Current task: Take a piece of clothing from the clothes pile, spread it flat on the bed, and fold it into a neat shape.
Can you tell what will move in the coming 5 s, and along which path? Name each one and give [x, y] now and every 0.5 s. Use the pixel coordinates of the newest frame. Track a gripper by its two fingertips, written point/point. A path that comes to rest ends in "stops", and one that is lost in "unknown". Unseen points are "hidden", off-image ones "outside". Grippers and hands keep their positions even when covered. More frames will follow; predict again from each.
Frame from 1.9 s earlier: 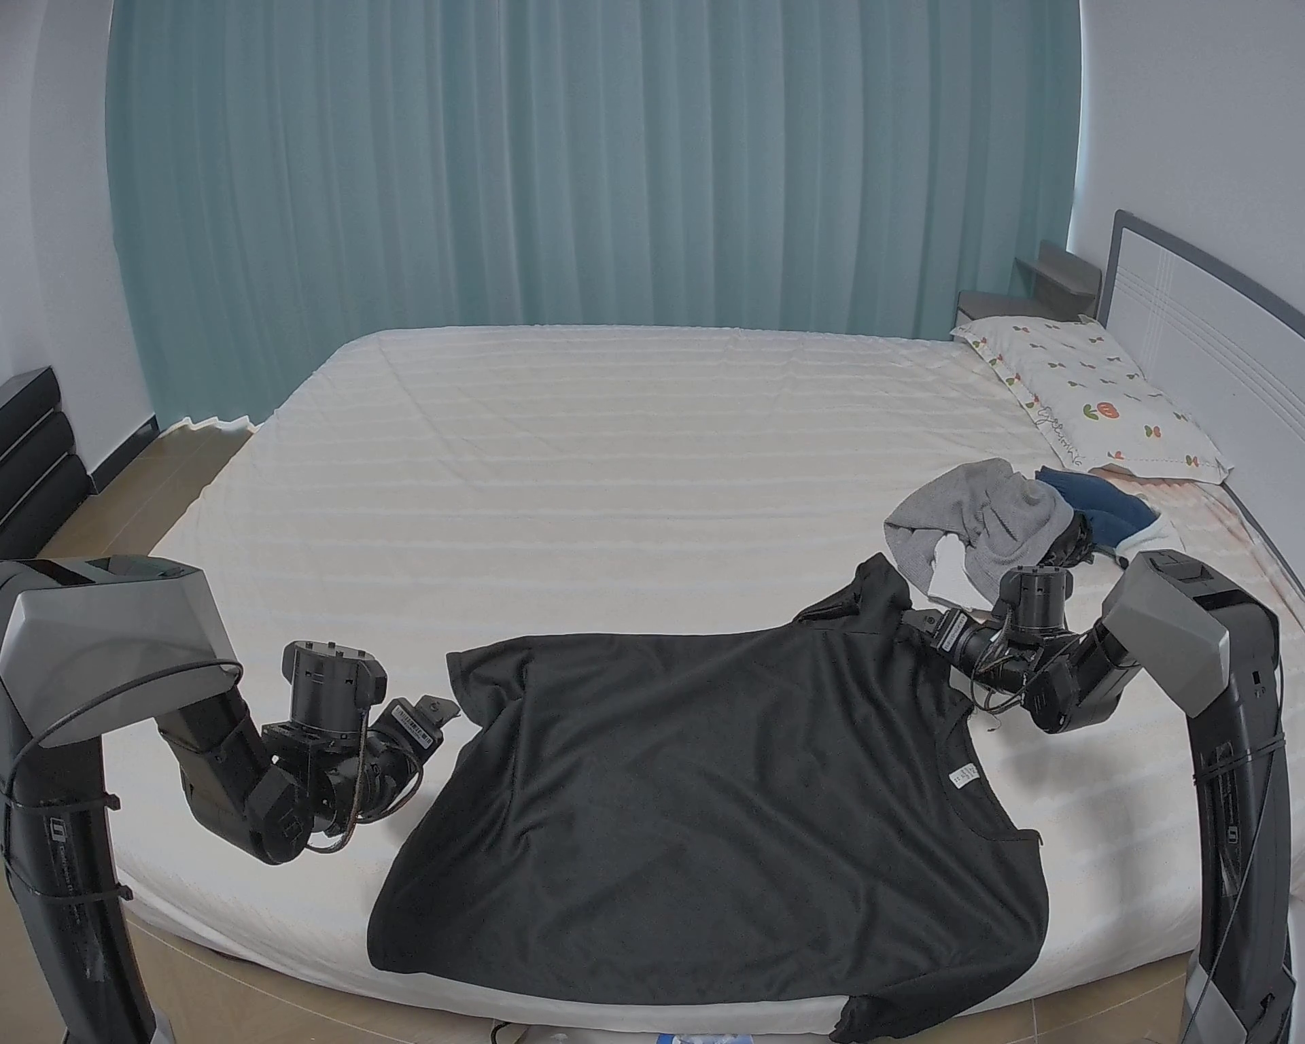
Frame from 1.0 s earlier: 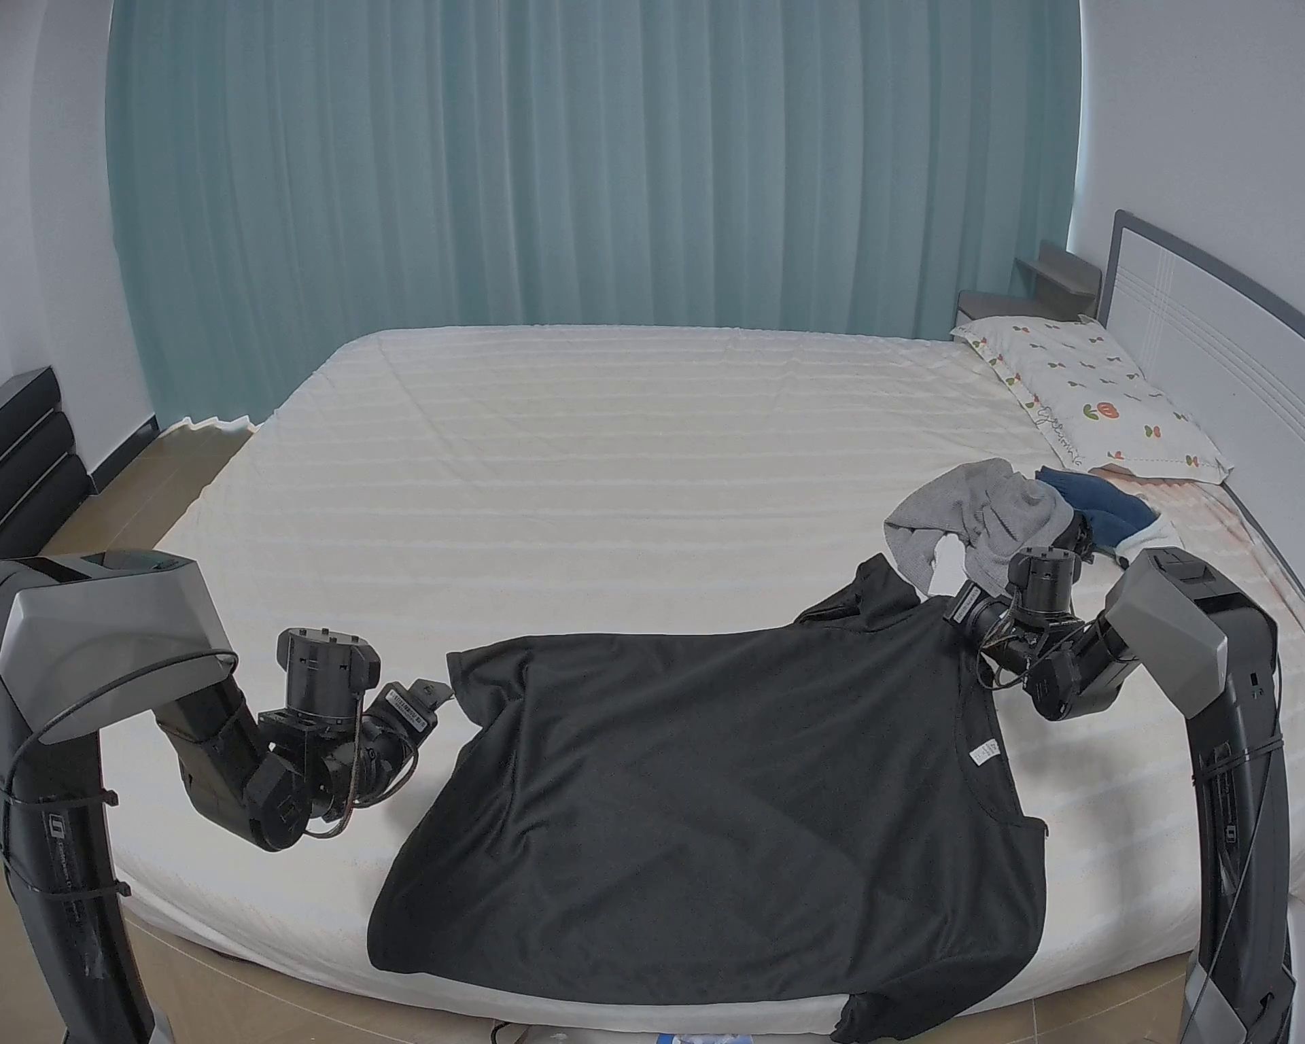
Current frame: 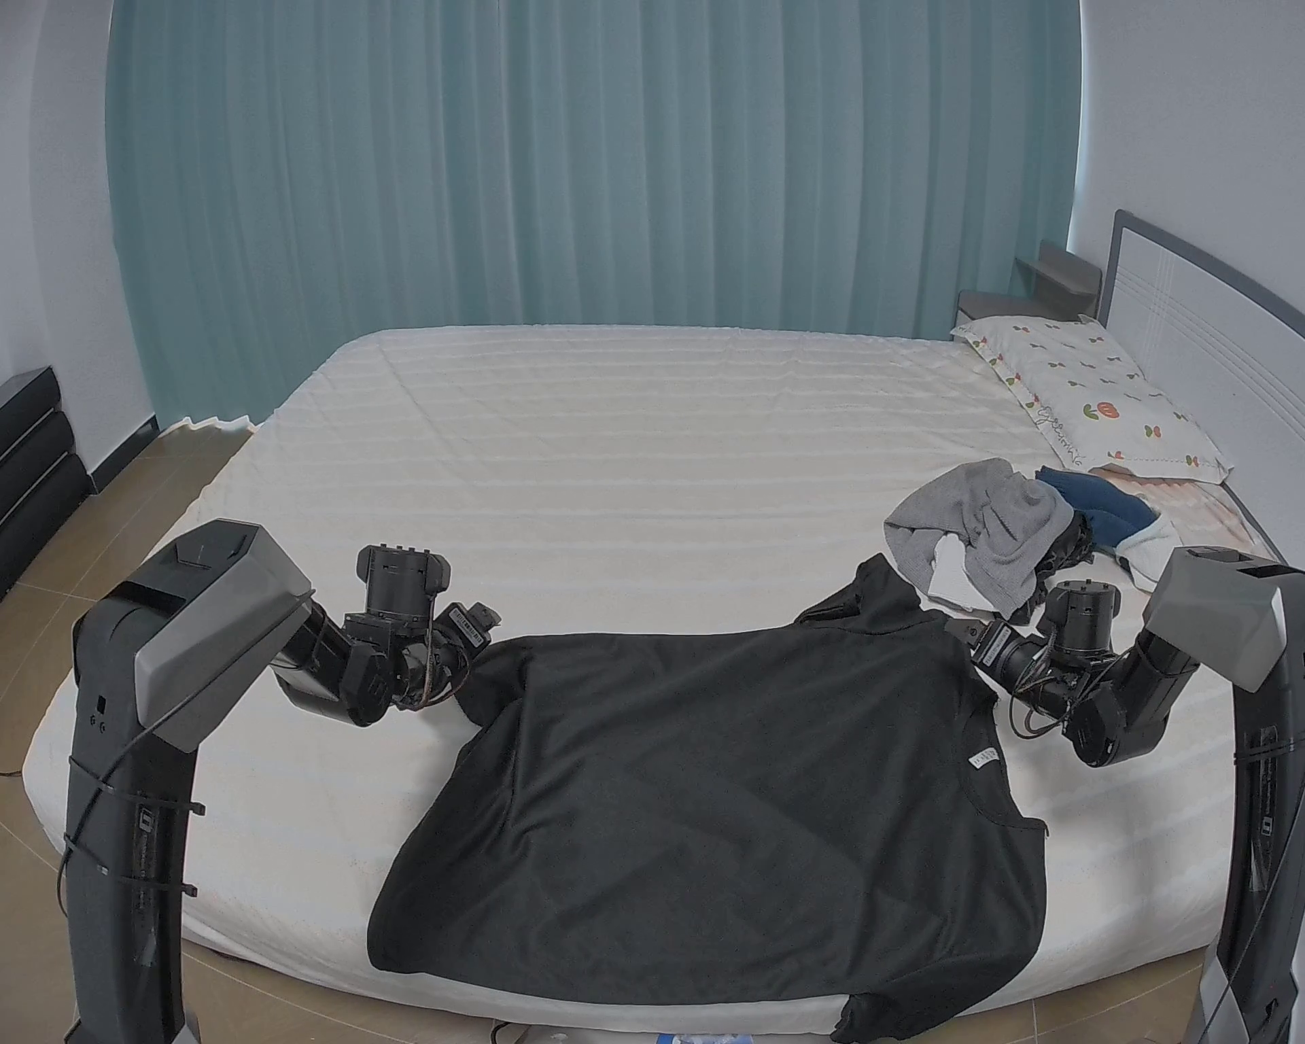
black T-shirt: [738, 812] [736, 810] [725, 801] [723, 792] [726, 797] [726, 791] [724, 761] [724, 745] stops
robot's left gripper: [438, 677]/[497, 623] [457, 663]/[489, 634] [446, 571]/[449, 568] [437, 592]/[445, 583] [395, 651]/[446, 595] [375, 711]/[433, 651] [388, 781]/[450, 715] [381, 830]/[449, 776] [379, 846]/[450, 798] [399, 848]/[403, 846] [370, 894]/[375, 892]
robot's right gripper: [955, 617]/[1005, 659] [959, 604]/[1007, 652] [961, 605]/[1008, 652] [958, 613]/[1006, 660] [973, 626]/[1021, 675] [991, 653]/[1040, 702] [999, 705]/[1050, 751] [994, 717]/[1046, 763] [993, 728]/[1046, 773] [992, 752]/[1048, 792] [980, 825]/[1043, 844]

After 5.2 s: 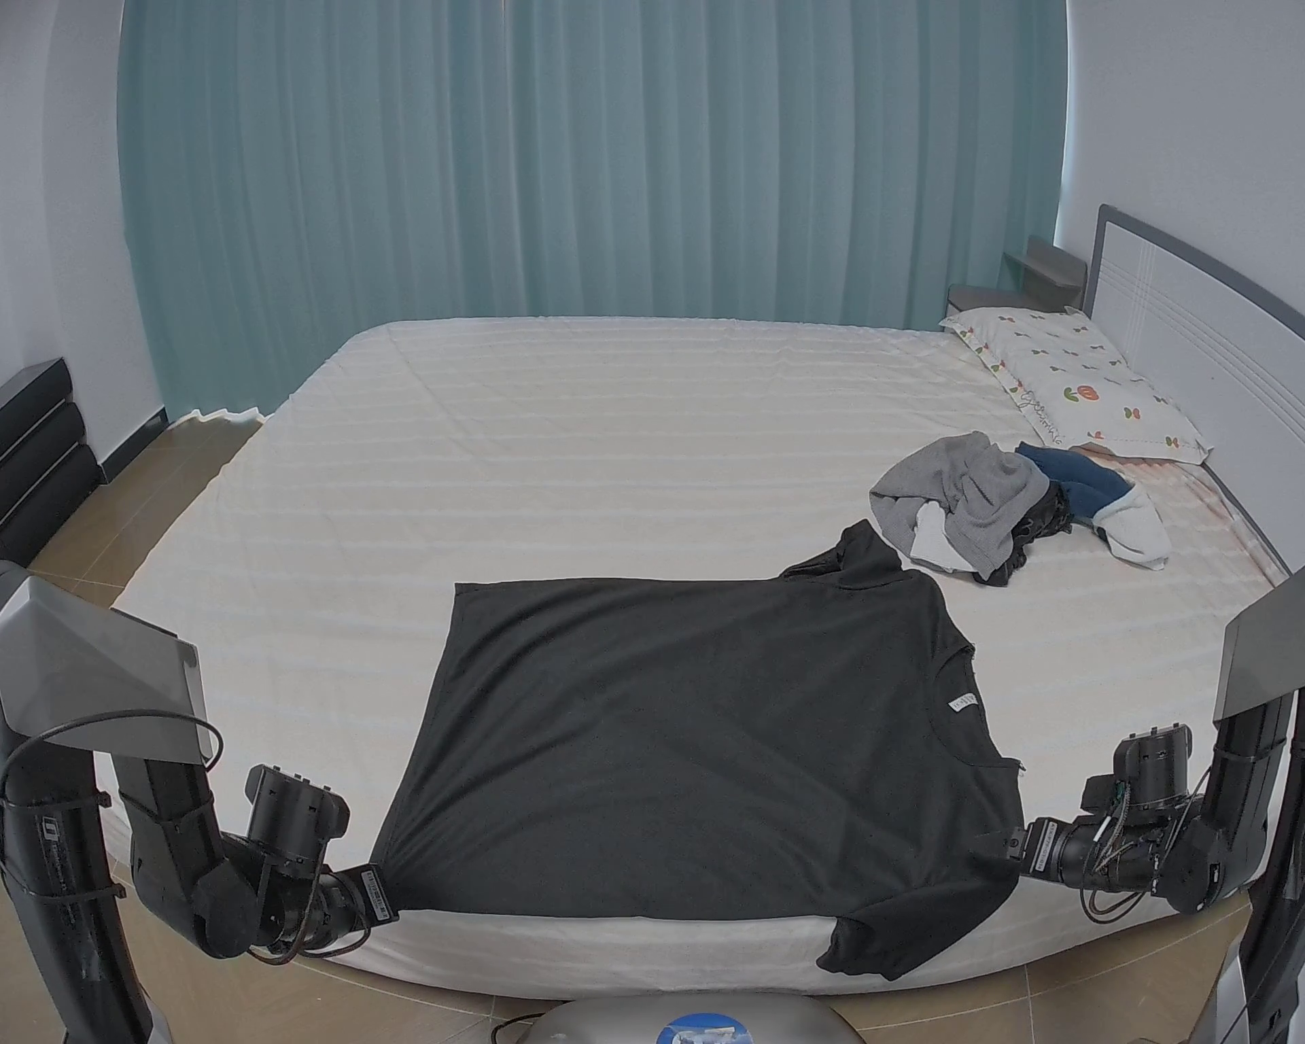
black T-shirt: [718, 750] [718, 750] [719, 752] [720, 754] [721, 759] [723, 781] [724, 807] [724, 810] [724, 810] [714, 813] [708, 816]
robot's left gripper: [367, 906]/[372, 904] [367, 910]/[372, 908] [370, 914]/[375, 913] [343, 912]/[415, 894] [344, 845]/[423, 802] [351, 825]/[426, 778] [354, 822]/[427, 771] [361, 821]/[432, 767] [368, 820]/[439, 765] [369, 819]/[440, 765] [374, 807]/[440, 746]
robot's right gripper: [976, 837]/[1040, 854] [989, 841]/[1010, 846] [1026, 848]/[1030, 849] [1001, 808]/[1058, 824] [1025, 714]/[1077, 749] [1032, 697]/[1084, 731] [1027, 701]/[1081, 734] [1027, 701]/[1080, 734] [1024, 700]/[1078, 733] [1023, 701]/[1076, 733] [1004, 696]/[1058, 726]

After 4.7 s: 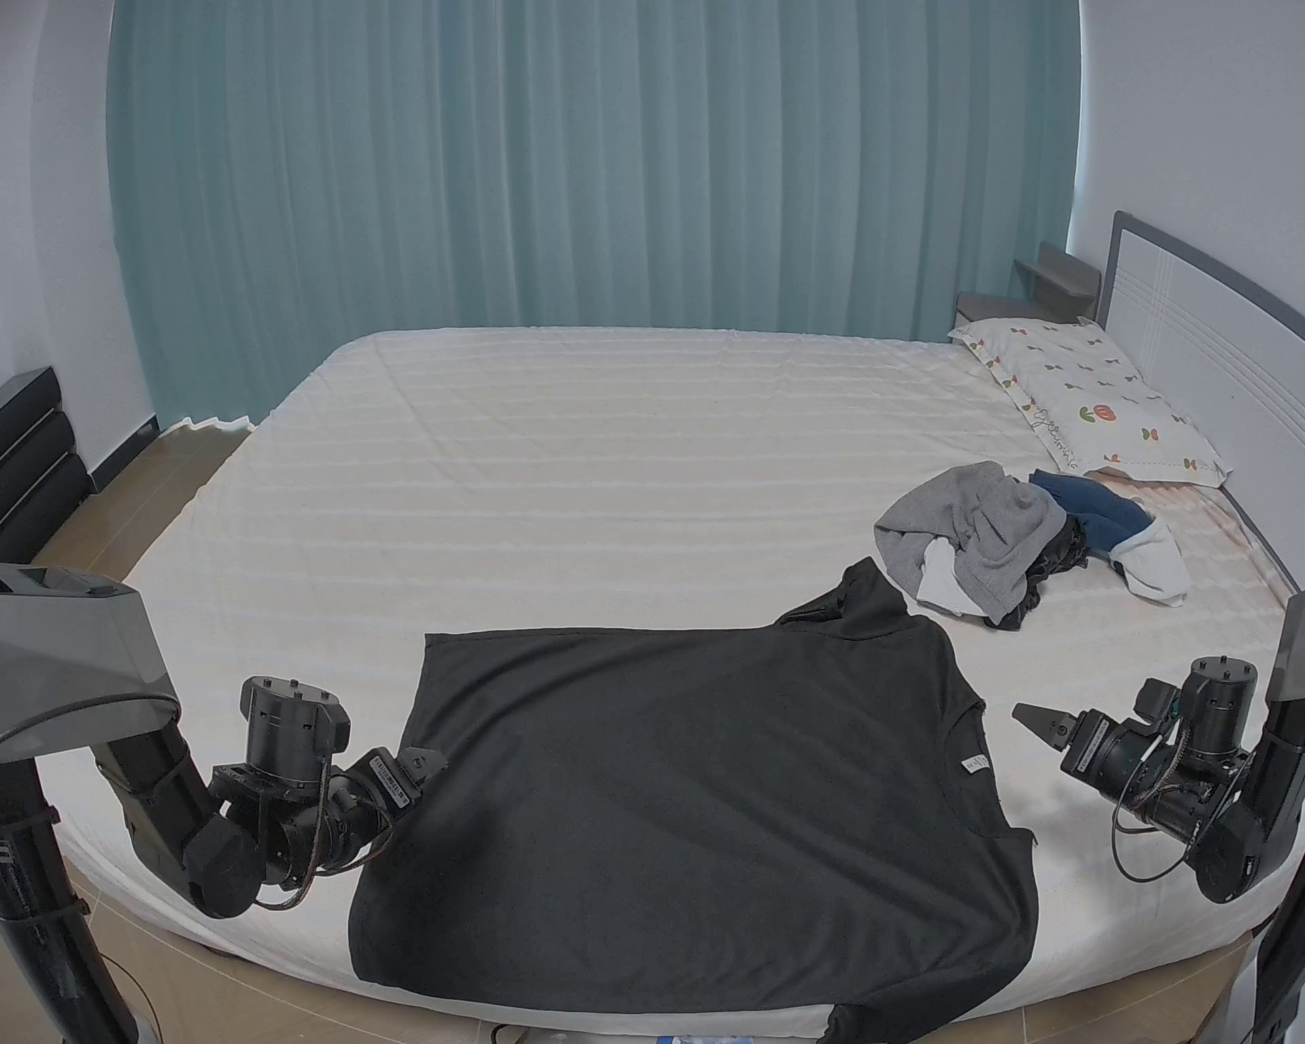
black T-shirt: [708, 816] [708, 816] [707, 822] [705, 832] [705, 832] [705, 832] [705, 832] [709, 827] [710, 825] [709, 812] [705, 753]
robot's left gripper: [369, 818]/[440, 762] [374, 808]/[441, 746] [380, 807]/[446, 745] [388, 819]/[455, 759] [390, 824]/[457, 766] [391, 828]/[457, 768] [391, 828]/[458, 769] [392, 827]/[458, 768] [392, 828]/[459, 769] [393, 830]/[458, 769] [393, 844]/[459, 784]
robot's right gripper: [1019, 703]/[1073, 734] [987, 685]/[1042, 715] [931, 649]/[988, 683] [886, 609]/[942, 653] [872, 562]/[927, 606] [860, 564]/[915, 602] [893, 583]/[896, 585] [906, 559]/[910, 562] [885, 562]/[937, 602] [922, 615]/[975, 656] [967, 681]/[1019, 723]

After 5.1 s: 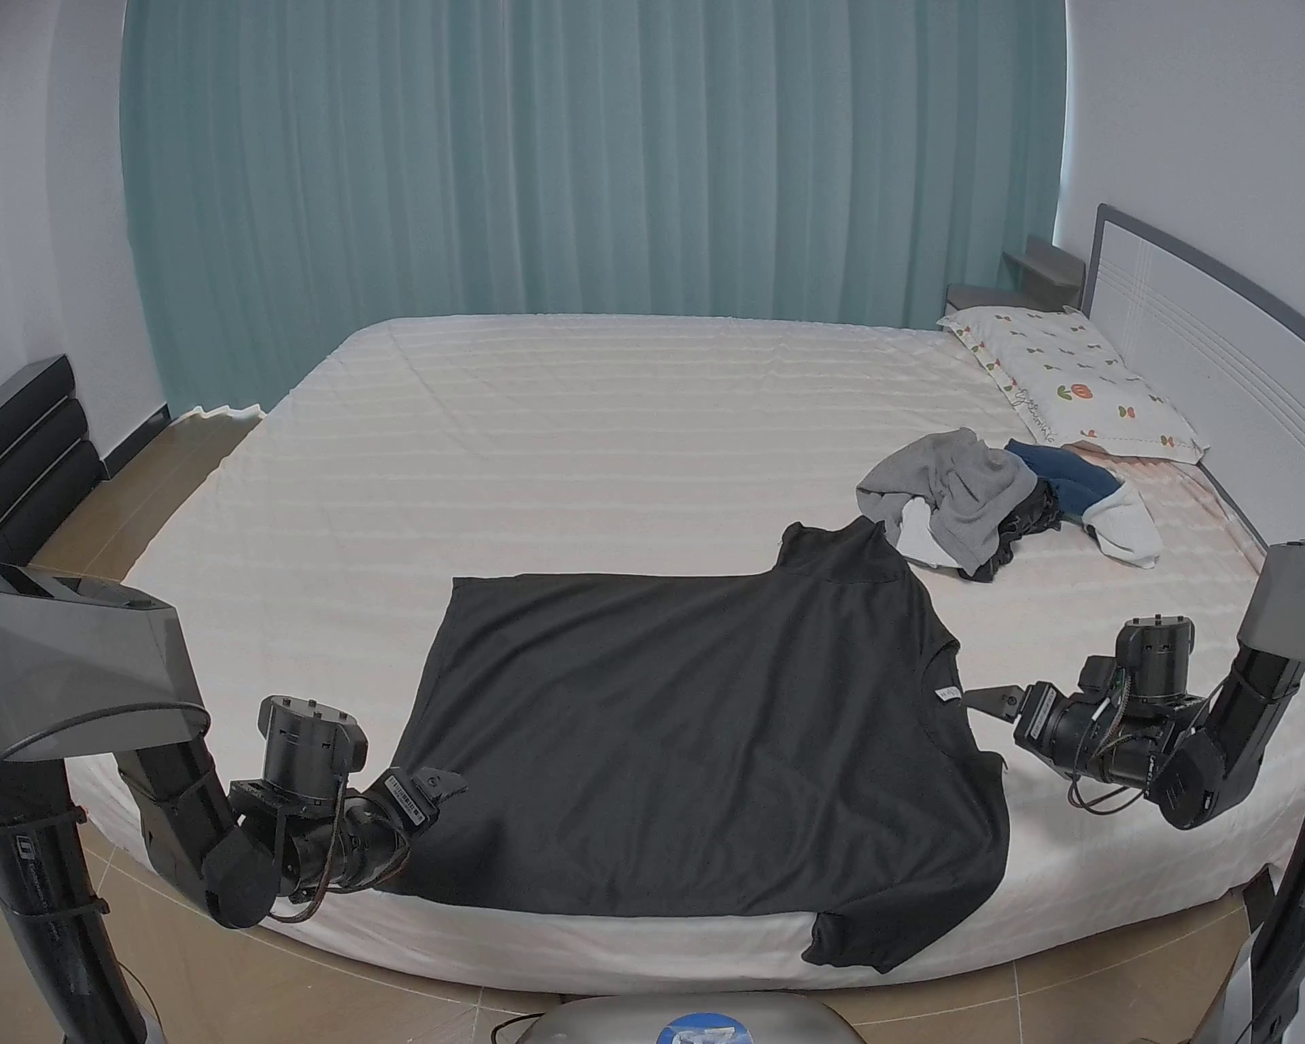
black T-shirt: [705, 740] [705, 714] stops
robot's left gripper: [396, 846]/[461, 786] [396, 862]/[462, 811] [392, 851]/[454, 797] [388, 841]/[448, 786] [379, 832]/[438, 775] [380, 832]/[438, 776] [380, 834]/[438, 778] [379, 834]/[438, 778] [374, 833]/[433, 776] [356, 850]/[425, 814] [381, 847]/[459, 828]
robot's right gripper: [972, 702]/[1023, 742] [973, 781]/[1027, 806] [958, 766]/[1015, 790] [978, 744]/[982, 745] [981, 686]/[985, 689] [964, 702]/[1015, 735] [960, 795]/[1011, 810] [934, 805]/[988, 816] [959, 812]/[966, 813] [977, 810]/[980, 811] [975, 807]/[978, 808]

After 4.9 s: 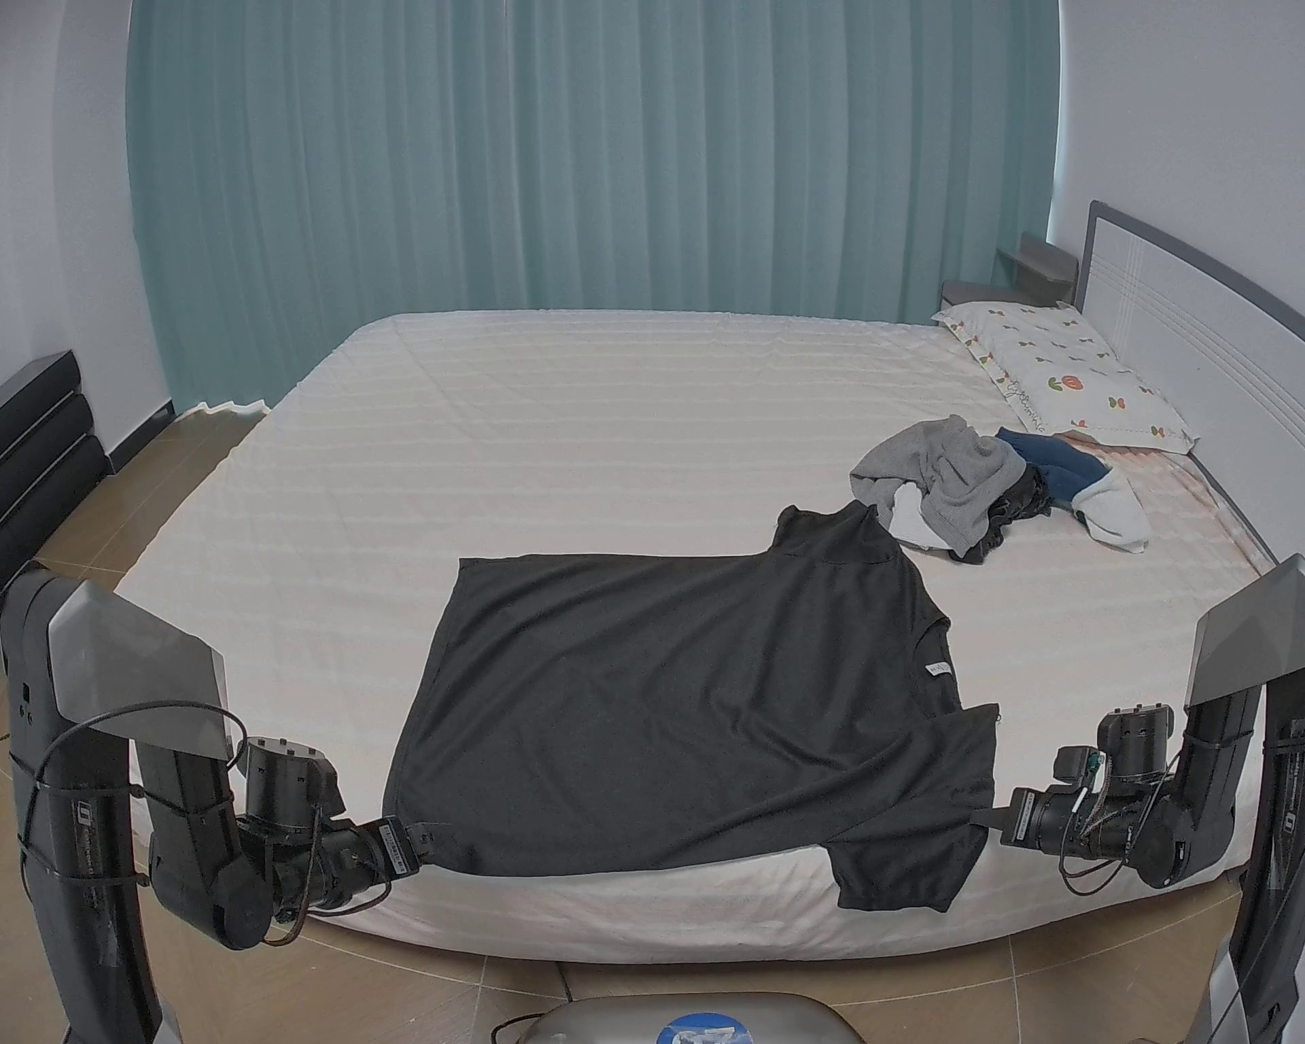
black T-shirt: [710, 706] [710, 706] [712, 708] [715, 710] [718, 712] [718, 726] [721, 750] [722, 731] [722, 701] stops
robot's left gripper: [378, 852]/[455, 830] [386, 840]/[465, 827] [409, 842]/[420, 841] [388, 829]/[392, 828] [377, 830]/[381, 830] [367, 854]/[372, 854] [356, 881]/[361, 882] [361, 813]/[365, 813] [387, 733]/[391, 730] [407, 708]/[411, 705] [421, 703]/[424, 700]
robot's right gripper: [976, 808]/[979, 808] [973, 806]/[976, 806] [973, 806]/[976, 806] [984, 817]/[987, 818] [1002, 852]/[1005, 852] [1010, 883]/[1013, 883] [1031, 906]/[1034, 905] [1046, 827]/[1050, 827] [1038, 740]/[1041, 740] [1011, 701]/[1014, 702] [987, 685]/[990, 686]

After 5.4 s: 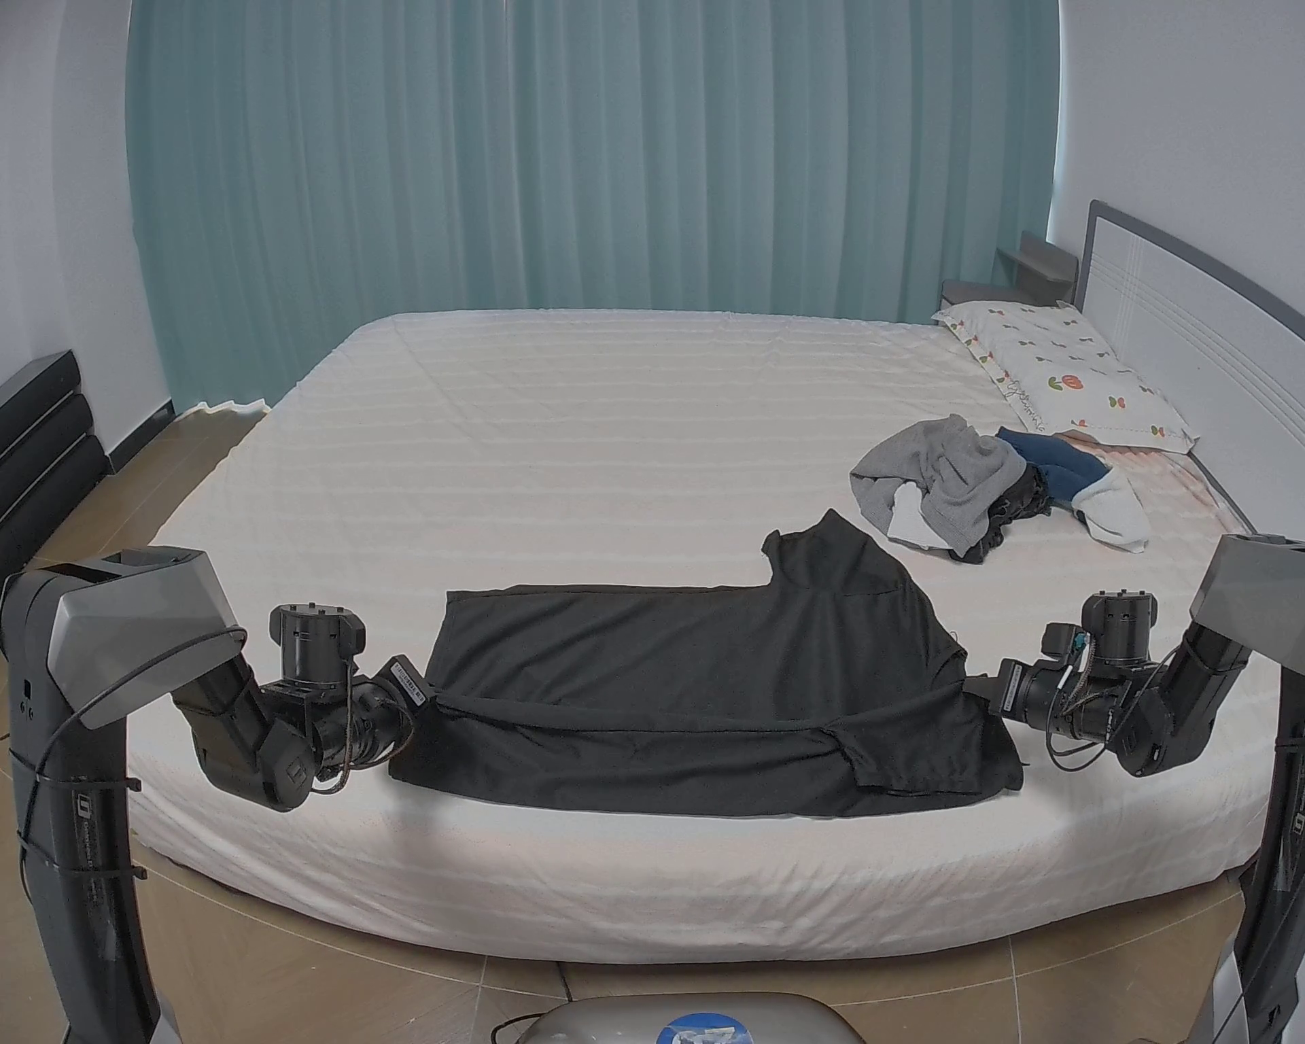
black T-shirt: [720, 693] [720, 687] [720, 685] [721, 685] [722, 685] [721, 685] [721, 685] [720, 685] [720, 711] [720, 736] [720, 738]
robot's left gripper: [422, 696]/[425, 693] [411, 691]/[413, 688] [396, 689]/[399, 685] [393, 712]/[396, 709] [413, 680]/[416, 677] [426, 685]/[429, 682] [426, 687]/[435, 677] [380, 709]/[429, 646] [379, 698]/[418, 624] [420, 745]/[473, 675] [449, 783]/[516, 725]
robot's right gripper: [969, 675]/[972, 676] [979, 654]/[982, 655] [1021, 671]/[1024, 673] [1041, 716]/[1044, 718] [1013, 681]/[1016, 683] [978, 670]/[981, 671] [954, 659]/[972, 667] [958, 630]/[1004, 674] [977, 661]/[1020, 715] [967, 688]/[1012, 741] [963, 703]/[1009, 755]

